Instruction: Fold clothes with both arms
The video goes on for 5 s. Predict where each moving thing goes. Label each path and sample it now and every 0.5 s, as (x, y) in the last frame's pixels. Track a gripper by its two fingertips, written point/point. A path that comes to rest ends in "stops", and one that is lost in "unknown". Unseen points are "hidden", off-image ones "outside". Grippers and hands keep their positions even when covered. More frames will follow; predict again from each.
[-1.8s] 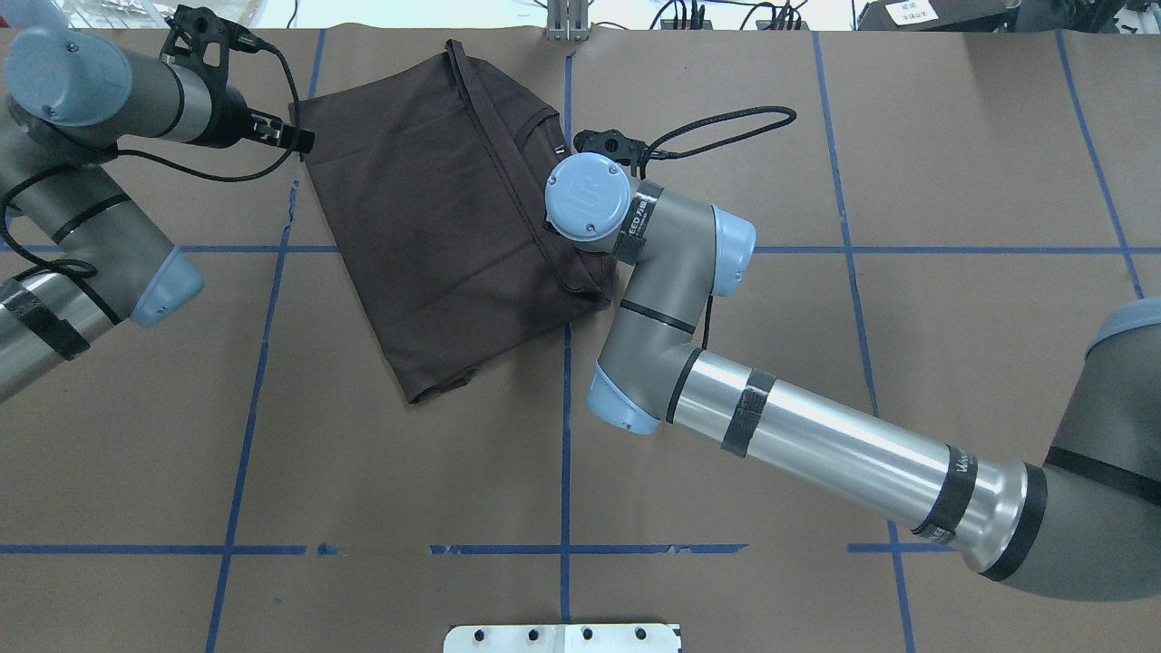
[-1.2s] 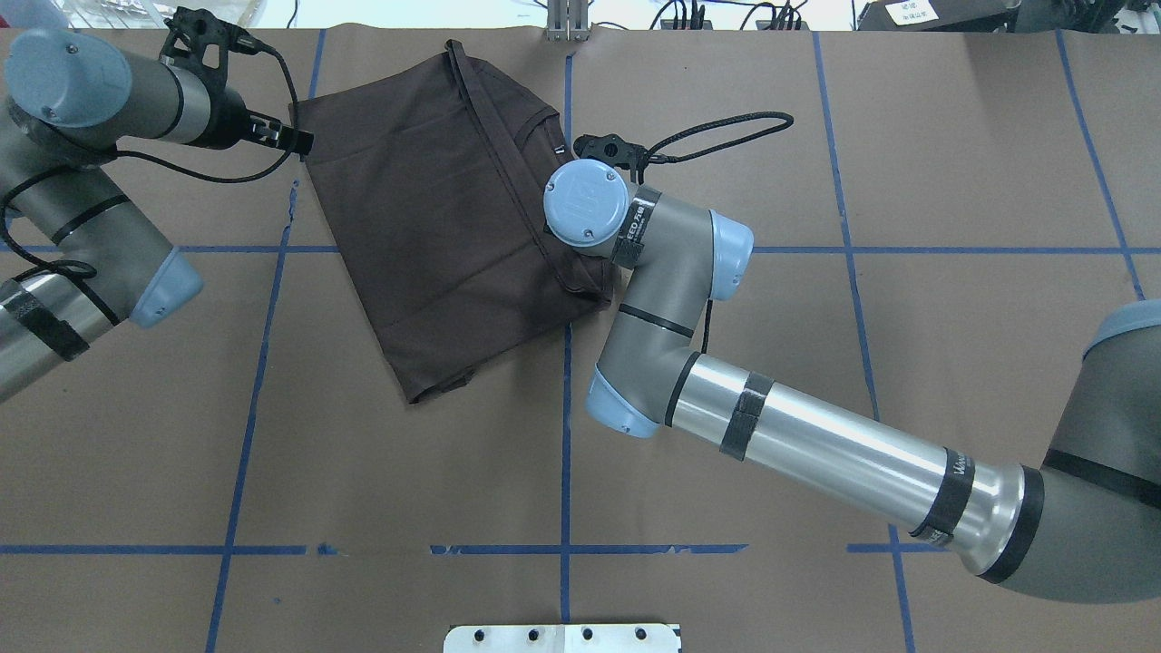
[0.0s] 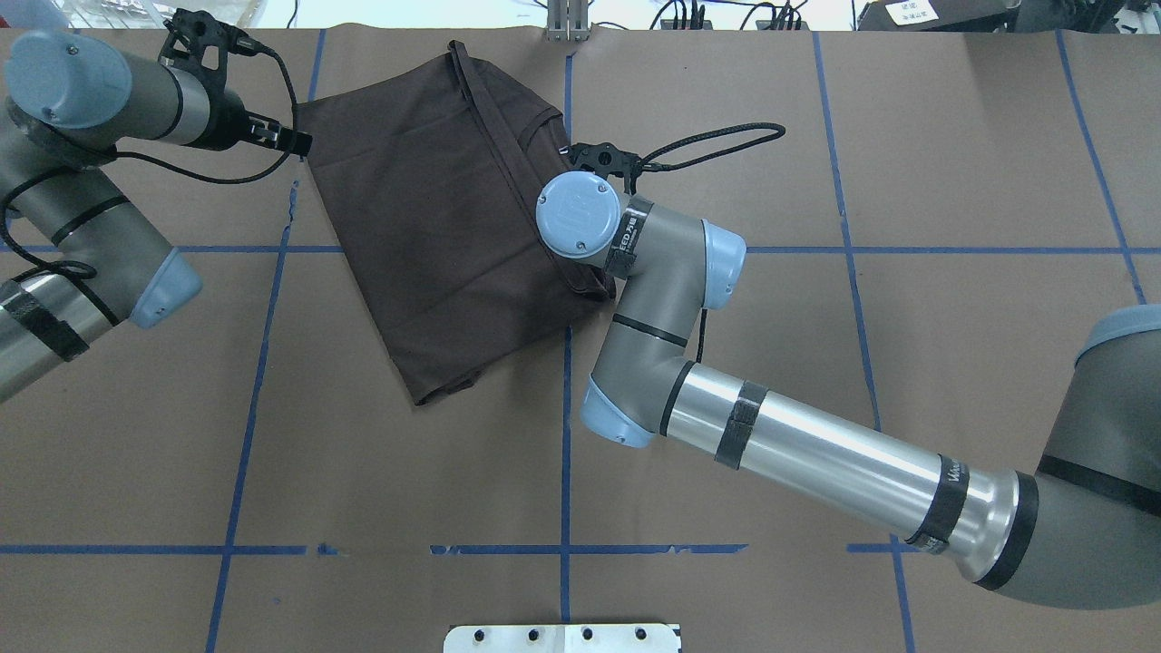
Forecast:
dark brown T-shirt: (453, 219) (476, 235) (504, 255) (586, 333) (599, 345) stops
robot's right gripper: (596, 246)/(603, 247) (600, 245)/(601, 245) (666, 319)/(667, 319) (705, 421)/(707, 421) (719, 437)/(723, 437) (691, 455)/(741, 451) (666, 514)/(738, 497) (669, 512)/(699, 502) (679, 499)/(693, 494) (690, 487)/(691, 487) (708, 495)/(709, 495)

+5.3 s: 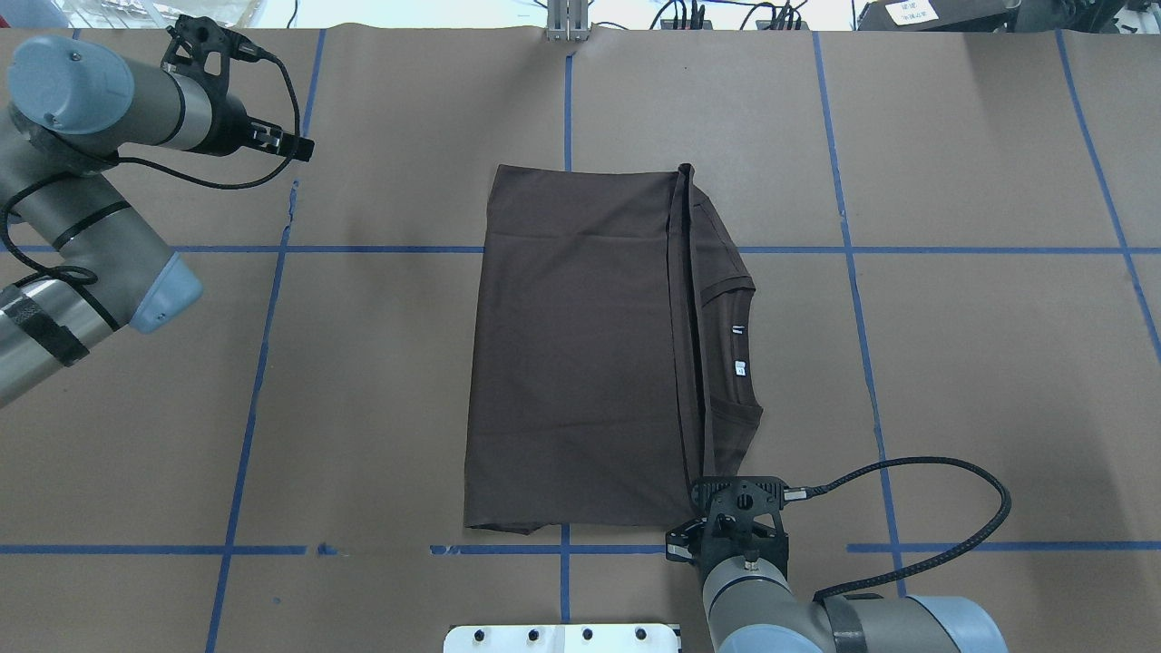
robot's left gripper: (253, 128)/(311, 150) (253, 129)/(311, 151) (253, 129)/(311, 151) (253, 129)/(312, 150) (253, 129)/(312, 150) (254, 129)/(312, 150) (254, 129)/(312, 150) (254, 129)/(312, 150) (262, 127)/(321, 147) (322, 204)/(380, 211) (398, 391)/(458, 388)
robot's right gripper: (714, 512)/(715, 512) (715, 517)/(722, 517) (683, 505)/(749, 499) (678, 502)/(750, 485) (683, 507)/(753, 488) (692, 503)/(761, 483) (714, 488)/(783, 467) (752, 473)/(821, 452) (739, 415)/(810, 397) (710, 381)/(784, 376) (717, 384)/(788, 404)

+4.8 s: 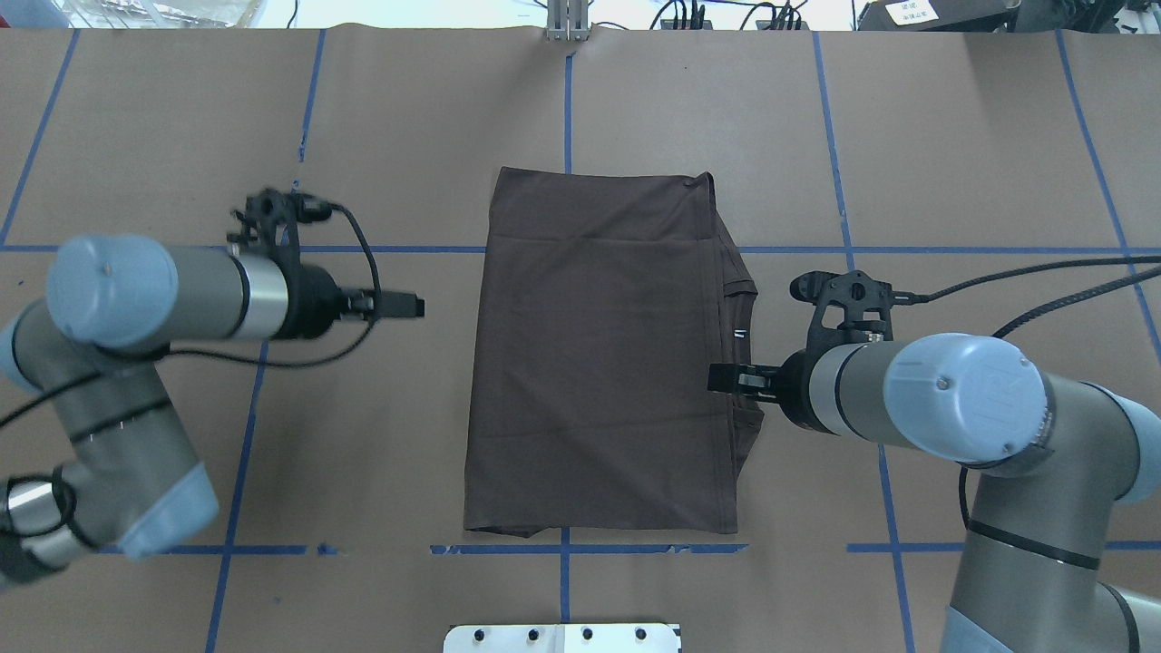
robot's left gripper: (367, 315)/(425, 316) (431, 472)/(487, 460) (461, 518)/(488, 508) (462, 525)/(490, 515) (469, 527)/(498, 517) (476, 526)/(504, 517) (484, 520)/(498, 515) (487, 516)/(490, 515) stops
robot's right gripper: (721, 381)/(794, 391) (711, 384)/(778, 411) (711, 383)/(778, 410) (711, 383)/(778, 410) (711, 383)/(778, 410) (711, 384)/(778, 411) (710, 387)/(777, 414) (711, 393)/(778, 419) (695, 436)/(753, 470) (683, 494)/(724, 526) (686, 506)/(726, 537)

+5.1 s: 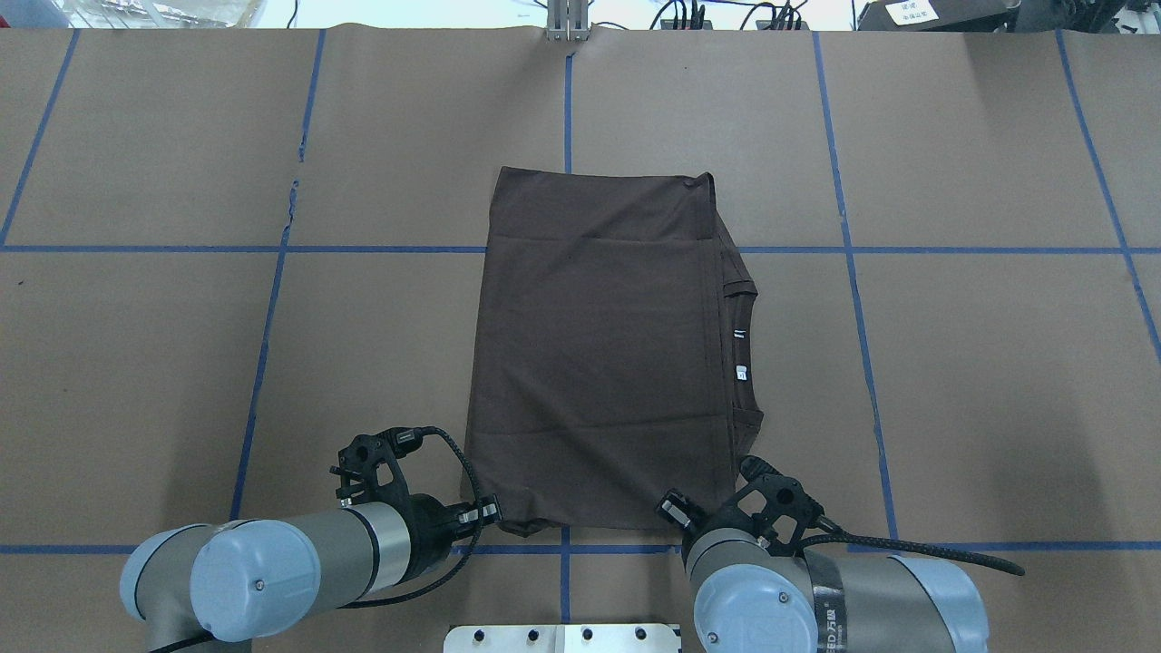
dark brown T-shirt: (606, 355) (606, 355) (606, 355) (606, 355) (606, 356) (605, 357) (604, 357) (585, 420) (575, 449) (573, 423) (574, 408)
robot's left gripper: (495, 512)/(498, 511) (494, 512)/(497, 510) (494, 512)/(497, 511) (494, 512)/(498, 511) (495, 512)/(498, 510) (496, 512)/(499, 510) (496, 512)/(500, 510) (461, 531)/(466, 530) (447, 546)/(452, 545) (452, 456)/(457, 455) (457, 382)/(461, 381)
robot's right gripper: (685, 505)/(725, 537) (680, 498)/(719, 529) (683, 496)/(722, 527) (681, 497)/(717, 526) (673, 491)/(709, 520) (678, 486)/(696, 501) (681, 490)/(685, 493) (678, 515)/(683, 519) (689, 543)/(694, 547) (670, 442)/(675, 446) (660, 376)/(664, 380)

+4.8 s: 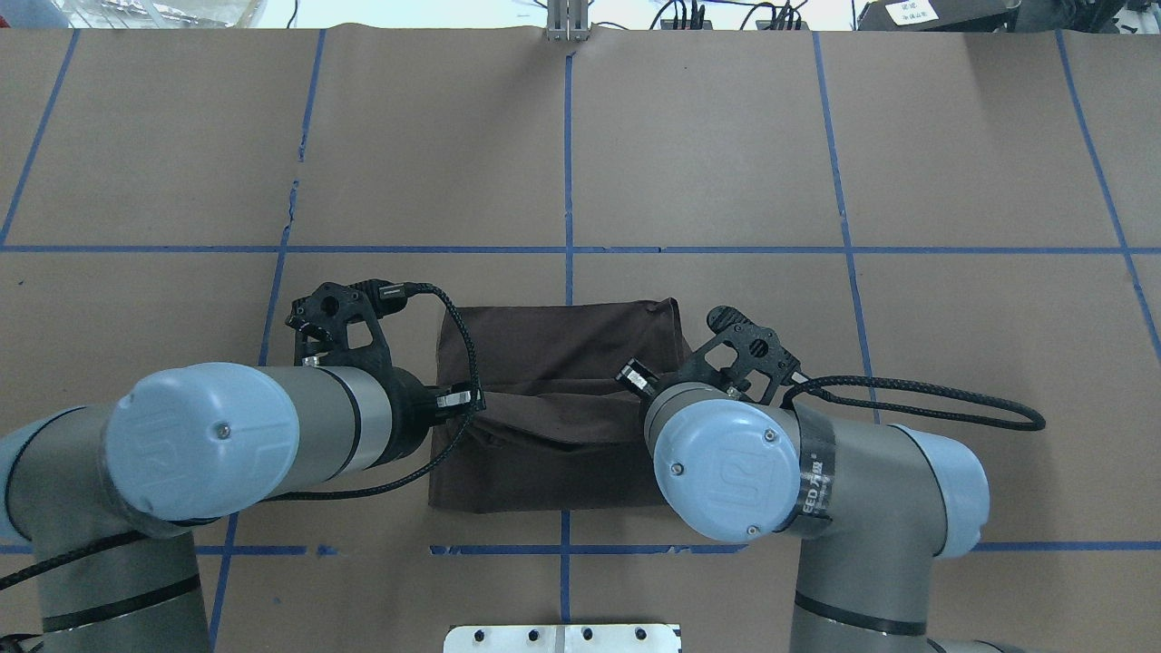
robot's left gripper: (455, 405)/(459, 404) (458, 354)/(462, 354) (467, 345)/(471, 344) (466, 345)/(470, 344) (467, 345)/(471, 344) (465, 342)/(472, 341) (425, 319)/(484, 317) (413, 310)/(481, 308) (412, 311)/(481, 309) (413, 312)/(480, 310) (415, 320)/(482, 318)
robot's right gripper: (662, 398)/(666, 402) (659, 357)/(662, 360) (639, 342)/(643, 345) (642, 338)/(646, 341) (648, 334)/(652, 337) (643, 329)/(657, 338) (597, 334)/(660, 360) (587, 372)/(654, 383) (626, 329)/(692, 335) (701, 286)/(765, 278) (714, 252)/(780, 244)

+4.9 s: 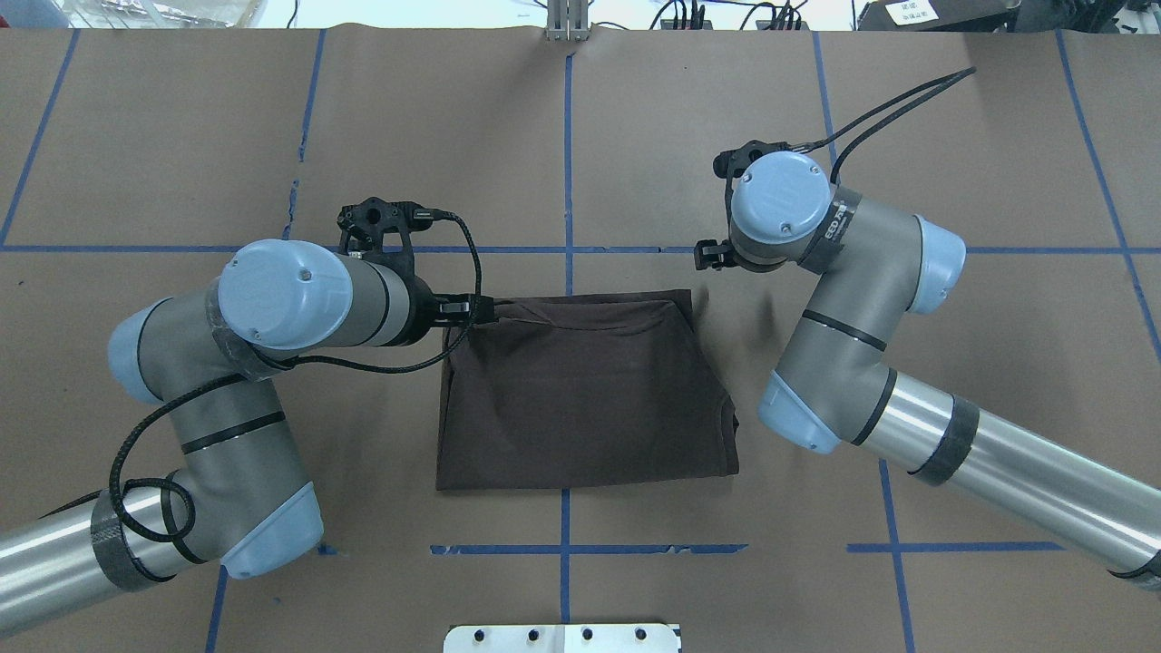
robot's left gripper: (414, 318)/(482, 317) (425, 327)/(491, 326) (431, 333)/(497, 332) (438, 344)/(503, 345) (436, 340)/(501, 341) (419, 312)/(483, 310) (402, 278)/(465, 275) (402, 261)/(466, 259) (370, 256)/(438, 264) (198, 240)/(269, 266) outside/(39, 254)
robot's right gripper: (717, 256)/(782, 248) (706, 241)/(772, 235) (705, 241)/(772, 234) (705, 242)/(772, 235) (705, 241)/(772, 235) (706, 240)/(773, 234) (706, 240)/(773, 234) (708, 240)/(775, 234) (769, 235)/(837, 228) (1001, 248)/(1071, 230) outside

